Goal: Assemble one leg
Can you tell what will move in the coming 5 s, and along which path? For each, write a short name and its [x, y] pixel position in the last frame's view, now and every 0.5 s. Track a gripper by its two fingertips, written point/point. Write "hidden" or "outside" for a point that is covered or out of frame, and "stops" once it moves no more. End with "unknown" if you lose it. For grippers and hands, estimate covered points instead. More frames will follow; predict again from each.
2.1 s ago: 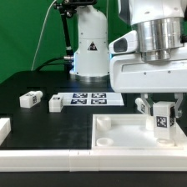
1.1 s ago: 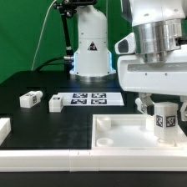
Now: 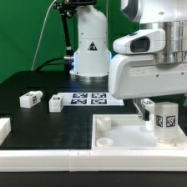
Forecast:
gripper: [149, 120]/[182, 116] [157, 119]/[173, 117] [157, 119]/[173, 118] [160, 117]/[174, 120] [164, 117]/[171, 121] [155, 115]/[182, 122] [151, 120]/outside [149, 122]/[184, 120] [159, 122]/[175, 121] [158, 121]/[174, 123] [166, 119]/[175, 124]

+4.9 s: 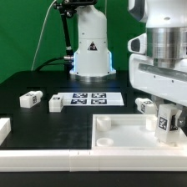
white table leg with tags: [168, 126] [167, 127] [167, 127] [167, 127] [166, 127] [164, 127] [164, 128] stops
gripper: [165, 119]/[176, 124] [166, 119]/[175, 125] [154, 117]/[184, 127] [147, 120]/[185, 123] [146, 121]/[182, 122] [155, 122]/[172, 124] [158, 121]/[170, 127] [161, 121]/[167, 127] [155, 119]/[179, 130] [152, 123]/outside [148, 123]/[184, 121]

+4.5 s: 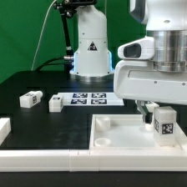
gripper: [152, 123]/outside [148, 123]/[184, 121] [156, 123]/[173, 122] [159, 121]/[176, 124] [161, 120]/[172, 126] [164, 120]/[167, 126] [160, 117]/[179, 130] [157, 119]/outside [149, 123]/[185, 125] [149, 124]/[180, 124] [156, 124]/[172, 126]

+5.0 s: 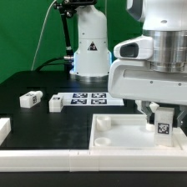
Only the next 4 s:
white table leg with tags: [164, 129] [164, 129] [165, 129] [165, 129] [165, 129] [164, 129] [162, 129] [159, 129] [144, 127]
white square tabletop: [138, 135] [138, 135] [138, 135] [138, 135] [138, 135] [137, 135] [134, 134] [130, 133] [120, 129]
gripper: [156, 124]/[172, 126] [157, 122]/[168, 128] [161, 121]/[165, 128] [155, 118]/[173, 131] [153, 120]/outside [146, 122]/[183, 124] [150, 123]/[176, 123] [155, 122]/[171, 124] [140, 119]/[154, 124]

